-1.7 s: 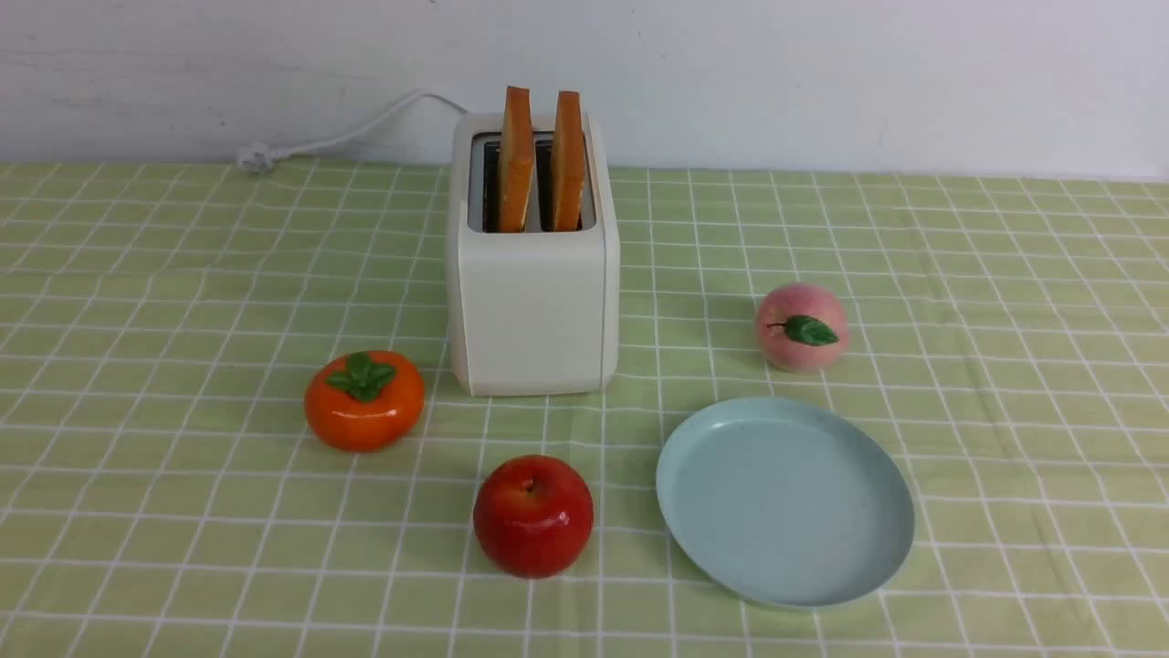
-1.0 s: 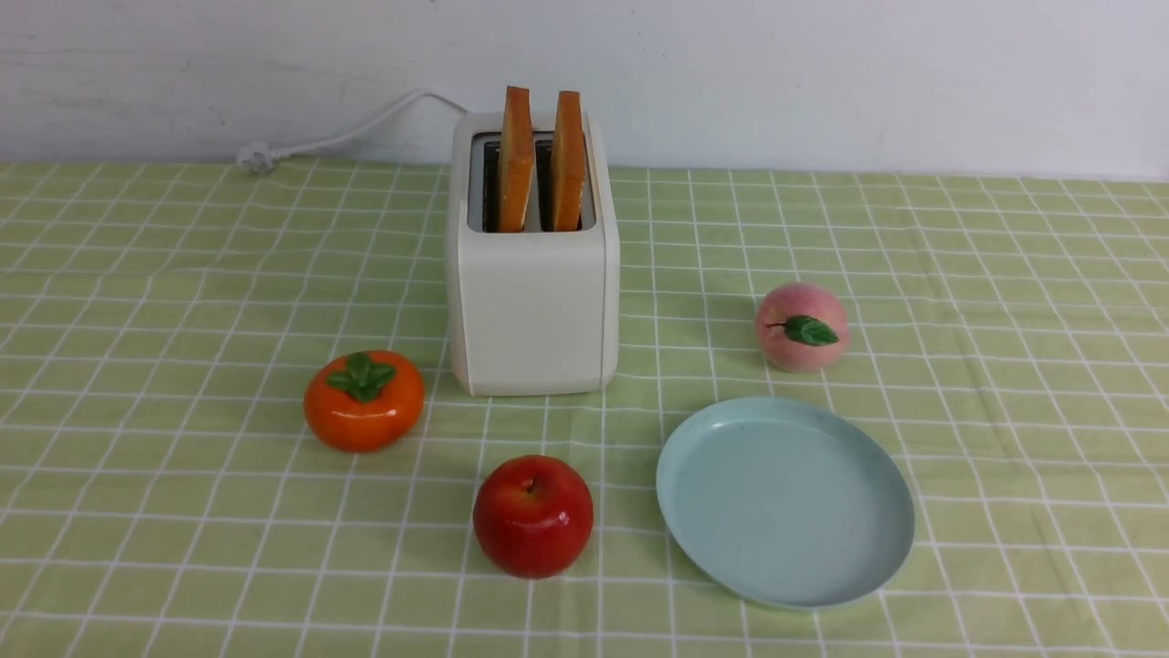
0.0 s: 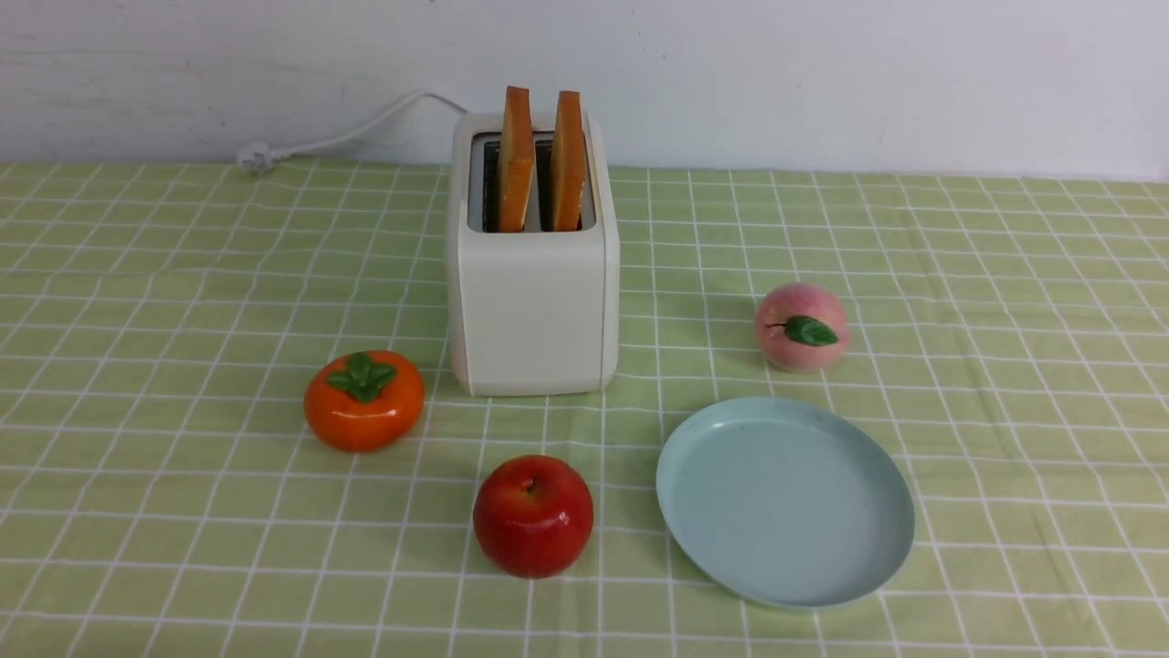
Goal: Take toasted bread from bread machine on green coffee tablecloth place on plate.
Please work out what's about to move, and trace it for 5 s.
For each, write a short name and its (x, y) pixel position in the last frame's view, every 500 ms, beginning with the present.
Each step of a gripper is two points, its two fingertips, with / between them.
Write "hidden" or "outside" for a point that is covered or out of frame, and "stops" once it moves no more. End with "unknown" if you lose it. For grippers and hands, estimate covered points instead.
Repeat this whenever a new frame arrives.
slice of toast: (517, 174) (517, 174) (517, 174) (517, 174) (517, 174) (517, 174) (511, 173) (507, 172) (498, 107) (642, 272) (790, 429)
robot's left gripper: outside outside outside (196, 311)/(196, 311) (391, 229)/(391, 229) (469, 197)/(528, 206) (482, 171)/(532, 177) (491, 139)/(529, 143) (496, 99)/(513, 102) (567, 83)/(586, 83) (819, 379)/(838, 383)
robot's right gripper: outside outside outside (1130, 535)/(1131, 534) (1045, 459)/(1046, 458) (1060, 445)/(1061, 444) (1059, 445)/(1061, 444) (1059, 445)/(1061, 444) (1058, 445)/(1060, 443) (1093, 408)/(1094, 407) outside

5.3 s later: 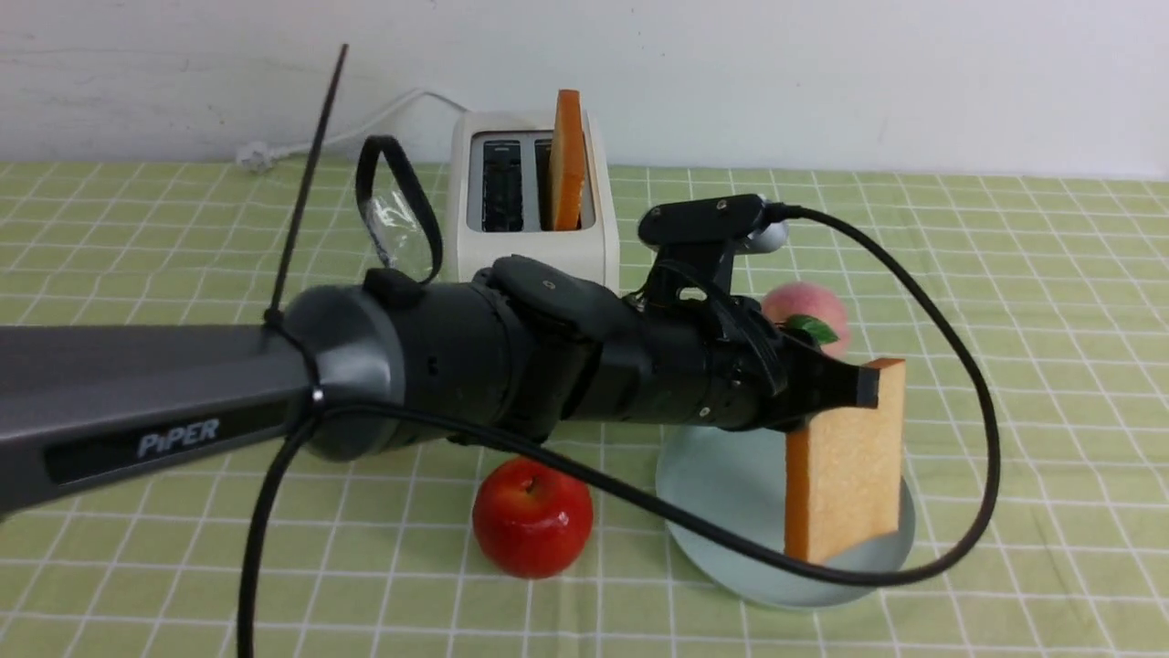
slice of toast: (846, 461) (851, 464) (837, 490) (809, 494) (782, 499) stops
slice of toast: (568, 175) (568, 175) (568, 175) (568, 175) (568, 175) (568, 175) (568, 175) (568, 175) (566, 170) (563, 161) (534, 108)
robot's left gripper: (824, 380)/(842, 382) (826, 388)/(843, 388) (809, 411)/(855, 419) (772, 271)/(869, 284) (719, 186)/(719, 186) (173, 417)/(173, 417) (125, 514)/(125, 514) (70, 484)/(70, 484) (98, 500)/(98, 500) (103, 504)/(103, 504) (111, 508)/(111, 508)
robot's right gripper: outside outside outside outside outside (907, 375)/(909, 374) (662, 223)/(678, 218) (550, 182)/(625, 164) (551, 165)/(589, 156) (565, 151)/(581, 148) (552, 40)/(570, 37)

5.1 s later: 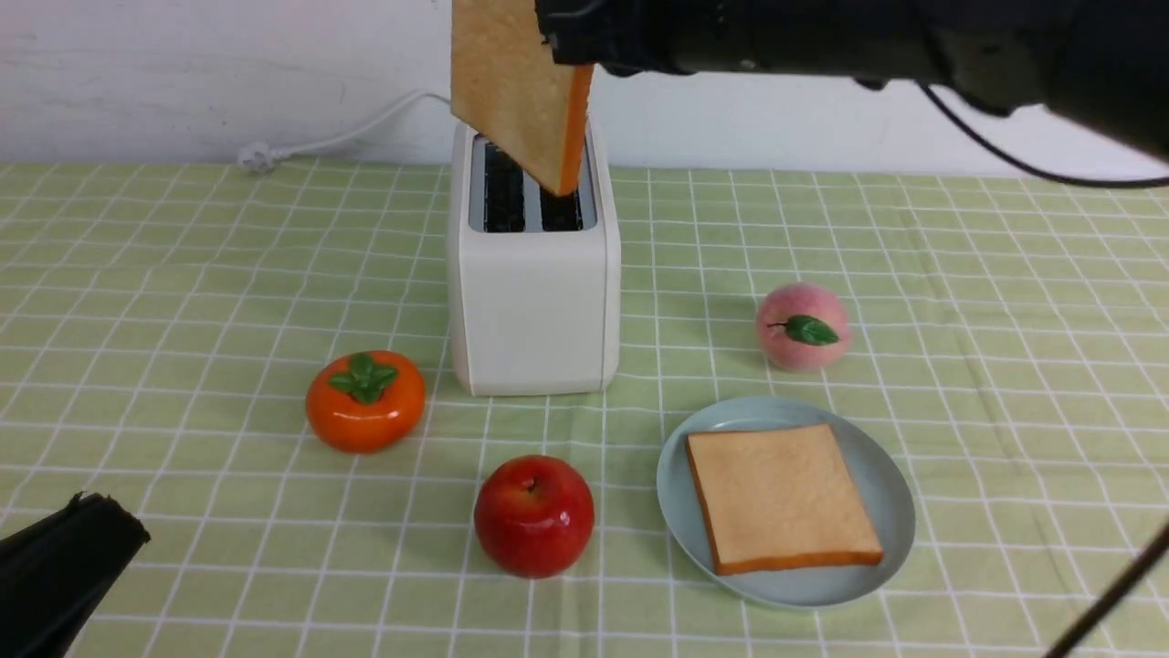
slice of toast: (521, 84) (844, 294) (780, 464) (781, 472) (781, 480) stops
robot's left gripper: (118, 513)/(118, 513) (150, 539)/(150, 539) (189, 578)/(189, 578) stops
robot's right gripper: (555, 7)/(572, 3) (868, 195)/(883, 193) (821, 385)/(832, 388) (823, 397)/(842, 401) (911, 319)/(952, 310) outside outside outside outside outside outside

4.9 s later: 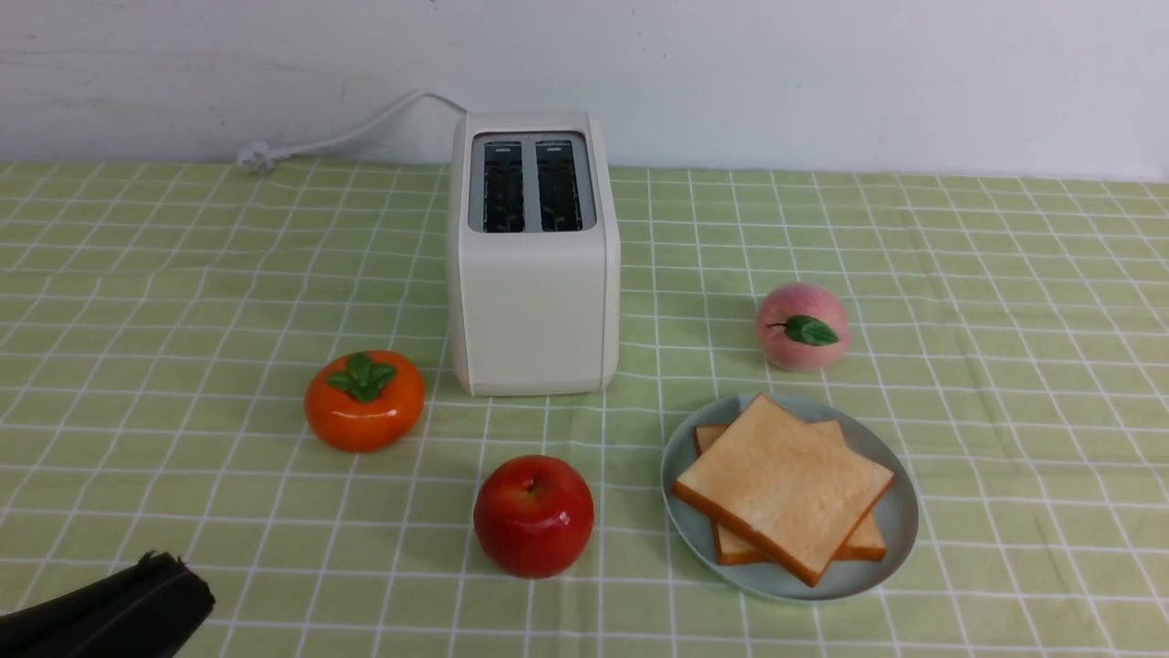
robot's left gripper: (185, 574)/(191, 581) (178, 568)/(187, 576) (218, 618)/(218, 618) (219, 620)/(219, 620) (37, 579)/(38, 579) outside outside stops

